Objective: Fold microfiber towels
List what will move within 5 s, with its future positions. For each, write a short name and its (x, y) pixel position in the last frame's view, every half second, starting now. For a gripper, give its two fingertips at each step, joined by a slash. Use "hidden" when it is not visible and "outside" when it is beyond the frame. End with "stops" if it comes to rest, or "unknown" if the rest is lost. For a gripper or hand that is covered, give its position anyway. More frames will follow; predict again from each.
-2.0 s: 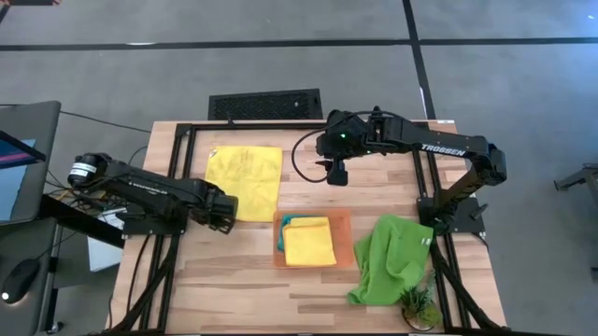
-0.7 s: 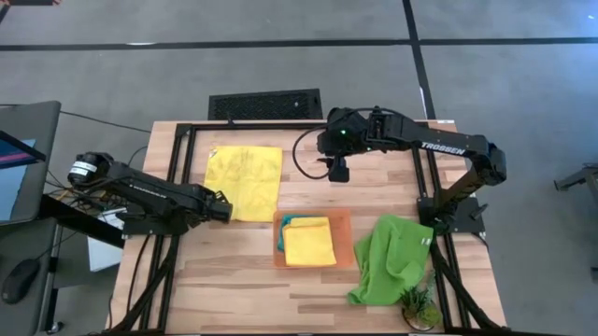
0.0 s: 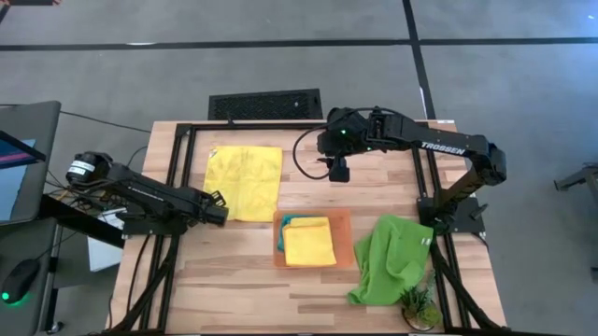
yellow microfiber towel: (242, 183) (242, 183) (242, 183) (243, 181) (243, 179) (244, 176) (244, 175) (243, 172) stops
robot's left gripper: (198, 216)/(204, 212) (202, 211)/(203, 211) (211, 203)/(212, 203) (208, 187)/(208, 187) (208, 177)/(208, 177) (209, 170)/(209, 170) (210, 170)/(210, 170) (207, 162)/(207, 162) (208, 154)/(208, 154) (213, 150)/(213, 150) (217, 146)/(217, 146)
robot's right gripper: (318, 161)/(318, 144) (318, 163)/(317, 147) (316, 167)/(313, 151) (290, 182)/(285, 166) (260, 205)/(256, 189) (249, 219)/(245, 204) (245, 210)/(245, 195) (247, 210)/(247, 195) (247, 208)/(248, 194) (243, 195)/(248, 182) (242, 205)/(246, 192)

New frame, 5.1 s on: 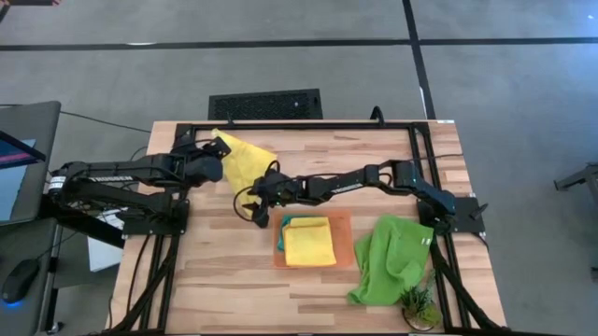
yellow microfiber towel: (244, 170) (245, 168) (246, 166) (248, 165) (257, 165) (266, 164) (267, 149) (268, 159) (270, 170) stops
robot's left gripper: (218, 145)/(218, 145) (224, 138)/(224, 138) (224, 137)/(224, 137) (221, 151)/(221, 151) (218, 171)/(218, 171) (227, 171)/(227, 171) (224, 129)/(224, 129) (226, 166)/(226, 166) (233, 198)/(233, 198) (233, 188)/(233, 188) (231, 174)/(231, 174)
robot's right gripper: (242, 205)/(246, 192) (243, 205)/(247, 192) (251, 201)/(251, 200) (265, 185)/(265, 184) (293, 173)/(293, 172) (301, 159)/(301, 159) (300, 126)/(300, 126) (307, 161)/(307, 161) (312, 189)/(312, 188) (306, 169)/(306, 168) (303, 155)/(303, 154)

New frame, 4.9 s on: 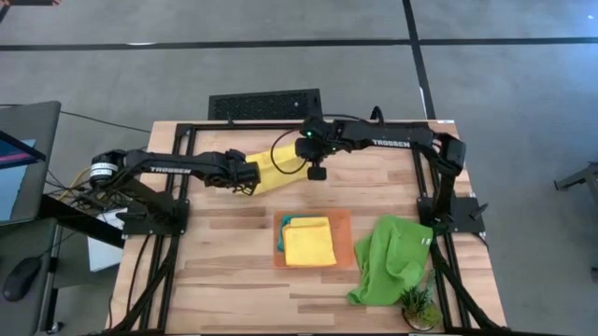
robot's left gripper: (232, 176)/(232, 176) (228, 172)/(228, 172) (228, 169)/(228, 169) (224, 170)/(224, 170) (218, 164)/(226, 166) (235, 167)/(242, 174) (247, 172)/(254, 178) (247, 160)/(254, 166) (250, 164)/(256, 170) (244, 188)/(250, 195) (235, 186)/(241, 193)
robot's right gripper: (304, 155)/(304, 154) (300, 155)/(300, 155) (300, 152)/(300, 151) (301, 152)/(301, 149) (301, 153)/(302, 140) (305, 150)/(306, 137) (308, 149)/(309, 135) (309, 150)/(310, 136) (313, 150)/(314, 136) (319, 149)/(318, 135) (320, 144)/(321, 132)

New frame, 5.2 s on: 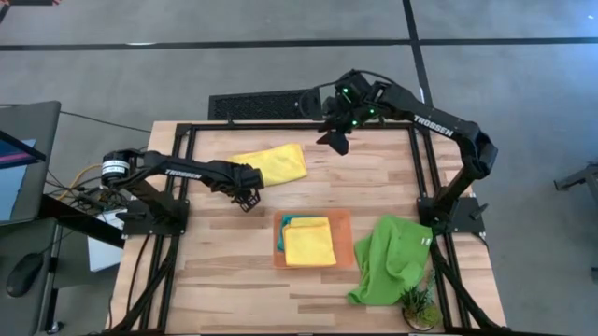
yellow microfiber towel: (266, 167) (266, 167) (265, 167) (272, 164) (281, 161) (289, 160) (293, 159) (300, 158) (307, 157) (310, 157) (312, 156)
robot's left gripper: (237, 185)/(243, 192) (237, 184)/(242, 191) (231, 186)/(236, 193) (245, 180)/(246, 180) (260, 166)/(260, 166) (277, 154)/(277, 154) (288, 155)/(288, 155) (307, 149)/(307, 149) (310, 149)/(310, 149) (315, 144)/(316, 148) (304, 144)/(306, 153)
robot's right gripper: (317, 144)/(319, 132) (315, 143)/(317, 132) (315, 142)/(316, 131) (314, 142)/(316, 130) (314, 142)/(316, 130) (314, 146)/(314, 133) (315, 146)/(315, 133) (321, 147)/(321, 135) (326, 144)/(326, 130) (328, 141)/(329, 128) (333, 139)/(334, 126)

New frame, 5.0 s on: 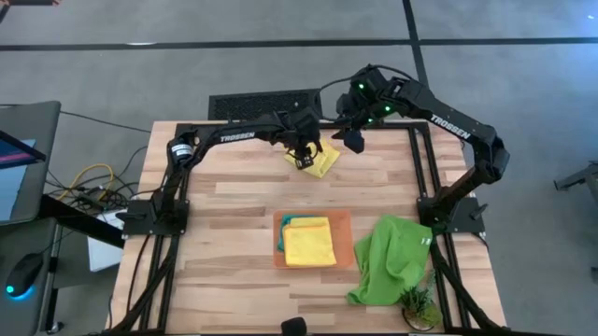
yellow microfiber towel: (312, 156) (312, 156) (312, 156) (311, 157) (307, 160) (304, 162) (302, 162) (299, 164) (301, 165) stops
robot's left gripper: (305, 143)/(307, 151) (301, 163)/(300, 172) (307, 160)/(306, 168) (298, 168)/(297, 176) (290, 173)/(289, 181) (289, 173)/(289, 176) (289, 176)/(289, 176) (291, 176)/(291, 176) (299, 171)/(299, 171) stops
robot's right gripper: (332, 139)/(334, 126) (337, 137)/(338, 123) (337, 137)/(338, 123) (337, 137)/(338, 123) (337, 136)/(337, 123) (337, 136)/(337, 123) (344, 147)/(342, 133) (329, 166)/(324, 152) (321, 180)/(317, 165) (324, 175)/(322, 161) (320, 179)/(317, 165)

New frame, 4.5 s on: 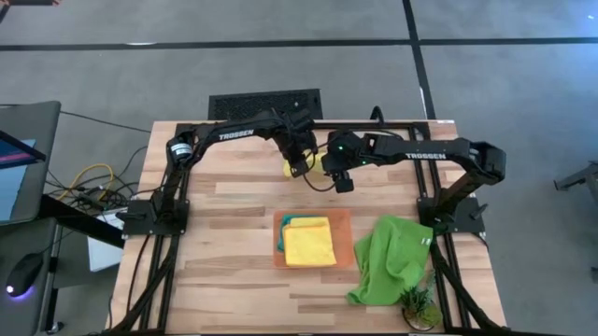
yellow microfiber towel: (306, 164) (304, 167) (303, 170) (302, 180) (300, 201) (300, 221) (305, 234) stops
robot's left gripper: (302, 167)/(302, 167) (303, 169)/(303, 169) (301, 171)/(301, 171) (300, 178)/(300, 178) (299, 195)/(299, 195) (298, 226)/(298, 226) (297, 240)/(297, 240) (298, 237)/(298, 238) (296, 235)/(298, 244) (296, 234)/(297, 244) (292, 210)/(294, 221)
robot's right gripper: (324, 175)/(322, 161) (320, 179)/(317, 165) (319, 175)/(318, 165) (320, 177)/(320, 176) (320, 194)/(320, 193) (320, 223)/(319, 222) (320, 237)/(320, 236) (323, 238)/(322, 235) (326, 242)/(322, 232) (334, 244)/(328, 228) (380, 246)/(376, 229)

